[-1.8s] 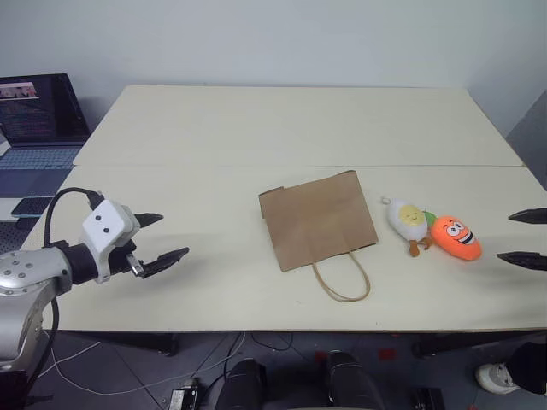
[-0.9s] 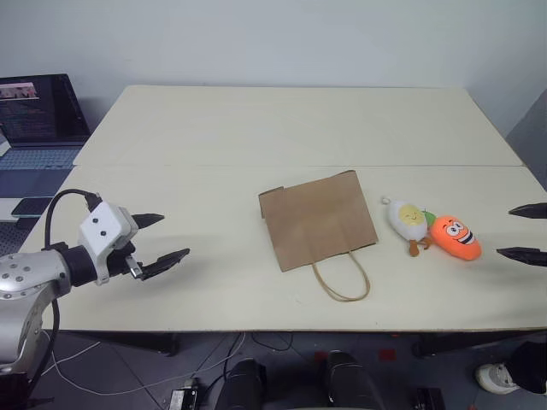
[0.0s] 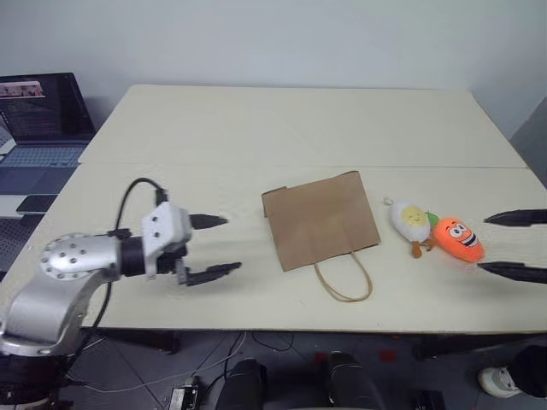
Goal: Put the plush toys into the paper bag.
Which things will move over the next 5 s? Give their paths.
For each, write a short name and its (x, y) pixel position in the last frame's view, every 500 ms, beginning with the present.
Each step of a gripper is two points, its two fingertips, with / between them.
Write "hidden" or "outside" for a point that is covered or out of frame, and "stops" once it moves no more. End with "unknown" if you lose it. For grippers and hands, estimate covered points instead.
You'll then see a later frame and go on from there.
brown paper bag: (321, 222) (324, 223) (324, 223) (324, 223) (323, 215) (321, 207) (321, 206) (319, 200) (315, 194) stops
left gripper: (228, 221)/(242, 264) (327, 249)/(329, 294) (360, 261)/(358, 305) (360, 271)/(362, 288) (360, 252)/(362, 257) (359, 225)/(360, 229) (356, 211)/(357, 215) (344, 153)/(346, 156) (344, 108)/(345, 111) (341, 120)/(343, 124) (346, 135)/(348, 138)
right gripper: (483, 220)/(477, 264) (423, 261)/(421, 313) (428, 266)/(424, 319) (429, 267)/(423, 320) (400, 268)/(394, 299) (357, 257)/(352, 264) (328, 235)/(325, 238) (319, 228)/(315, 231) (314, 225)/(310, 228) (317, 226)/(313, 229) (322, 217)/(318, 221)

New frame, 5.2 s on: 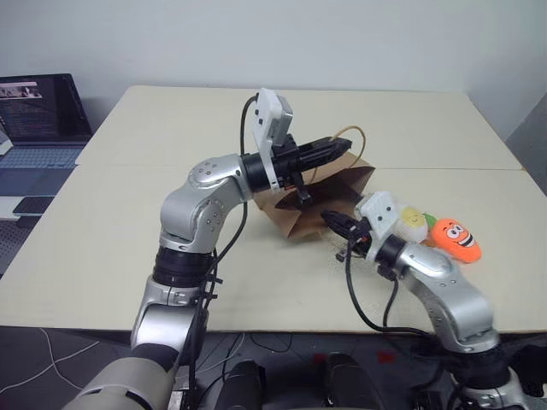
brown paper bag: (314, 191) (320, 190) (320, 193) (320, 194) (320, 194) (320, 194) (317, 193) (309, 194) (302, 195) stops
white egg plush toy: (409, 225) (414, 226) (414, 226) (401, 228) (379, 231) (350, 230) (318, 215) (318, 220) (317, 223) stops
left gripper: (350, 141)/(352, 144) (355, 160)/(356, 163) (362, 168)/(364, 172) (363, 170)/(365, 173) (362, 169)/(364, 172) (363, 169)/(365, 173) (364, 169)/(366, 173) (361, 169)/(363, 172) (358, 169)/(359, 172) (359, 172)/(361, 175) (361, 174)/(362, 178)
right gripper: (324, 211)/(320, 214) (410, 204)/(393, 224) (421, 216)/(404, 233) (409, 219)/(395, 235) (389, 223)/(379, 236) (360, 222)/(351, 231) (326, 203)/(319, 214) (332, 196)/(318, 212) (361, 195)/(336, 217) (422, 213)/(394, 234) (483, 231)/(452, 251)

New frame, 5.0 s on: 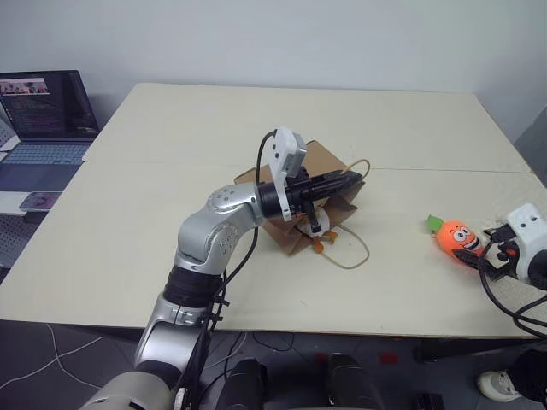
orange carrot plush toy: (459, 241) (454, 240) (448, 240) (443, 235) (424, 249) (429, 249) stops
left gripper: (361, 174)/(362, 178) (355, 175)/(357, 178) (350, 175)/(351, 178) (345, 176)/(347, 179) (344, 177)/(345, 181) (345, 176)/(346, 179) stops
right gripper: (483, 231)/(452, 251) (471, 235)/(447, 250) (463, 236)/(446, 247) (462, 229)/(438, 245) (422, 218)/(403, 246) (339, 219)/(321, 242) (319, 208)/(306, 223) (309, 197)/(297, 208) (321, 196)/(303, 214) (405, 202)/(381, 234) (460, 231)/(434, 254)

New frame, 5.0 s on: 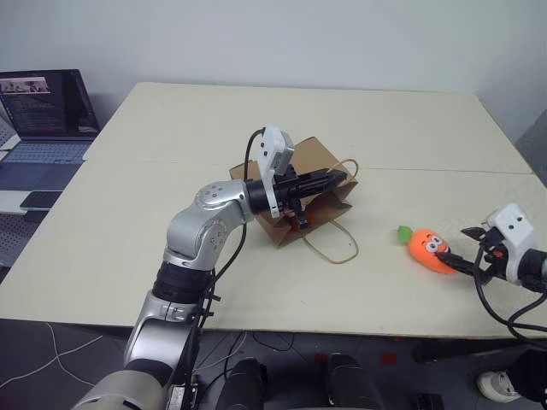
orange carrot plush toy: (431, 249) (428, 254) (393, 233) (343, 223) (330, 212) (321, 202) (313, 193) (313, 191) (310, 186) (308, 183) (307, 181)
left gripper: (346, 173)/(348, 177) (343, 173)/(344, 177) (342, 173)/(344, 176) (344, 173)/(346, 177) (345, 174)/(346, 178) (345, 175)/(347, 178) (345, 175)/(347, 179) (343, 171)/(345, 175) (333, 152)/(335, 156) (326, 140)/(328, 143) (323, 139)/(325, 143)
right gripper: (460, 231)/(434, 254) (447, 253)/(430, 263) (412, 234)/(398, 243) (357, 224)/(345, 229) (344, 209)/(331, 218) (336, 196)/(320, 210) (328, 184)/(309, 202) (343, 188)/(319, 208) (372, 218)/(351, 228) (346, 235)/(343, 238) (343, 221)/(341, 223)

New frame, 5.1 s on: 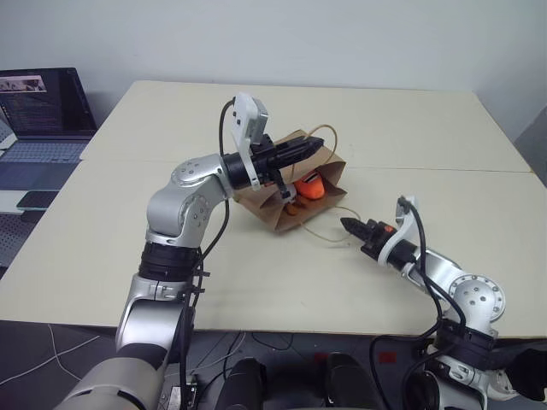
brown paper bag: (291, 180) (303, 177) (333, 178) (336, 179) (337, 179) (337, 179) (338, 178) (340, 179) (341, 181) (343, 184) (348, 200)
white egg plush toy: (285, 190) (301, 184) hidden hidden hidden hidden hidden hidden hidden hidden hidden
orange carrot plush toy: (307, 181) (330, 174) hidden (337, 173) (337, 173) (337, 173) (337, 173) (337, 173) hidden hidden hidden
left gripper: (322, 139)/(324, 143) (320, 119)/(321, 122) (334, 102)/(337, 105) (326, 108)/(342, 125) (276, 126)/(297, 149) (276, 148)/(298, 170) (288, 163)/(310, 184) (297, 170)/(318, 189) (304, 172)/(317, 184) (310, 173)/(316, 179) (310, 181)/(313, 185)
right gripper: (343, 218)/(340, 220) (365, 149)/(362, 152) (388, 107)/(384, 109) (379, 101)/(372, 104) (414, 150)/(385, 169) (412, 172)/(392, 203) (413, 180)/(397, 217) (413, 183)/(398, 222) (413, 182)/(397, 221) (412, 181)/(395, 220) (424, 187)/(409, 231)

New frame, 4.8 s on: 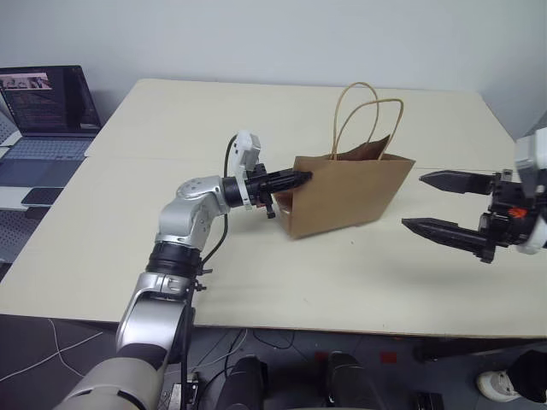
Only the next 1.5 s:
brown paper bag: (344, 189) (352, 216) stops
left gripper: (309, 173)/(312, 176) (312, 194)/(314, 197) (291, 191)/(297, 215) (225, 197)/(237, 229)
right gripper: (419, 179)/(401, 220) (432, 201)/(420, 247) (434, 200)/(423, 247) (457, 181)/(450, 227)

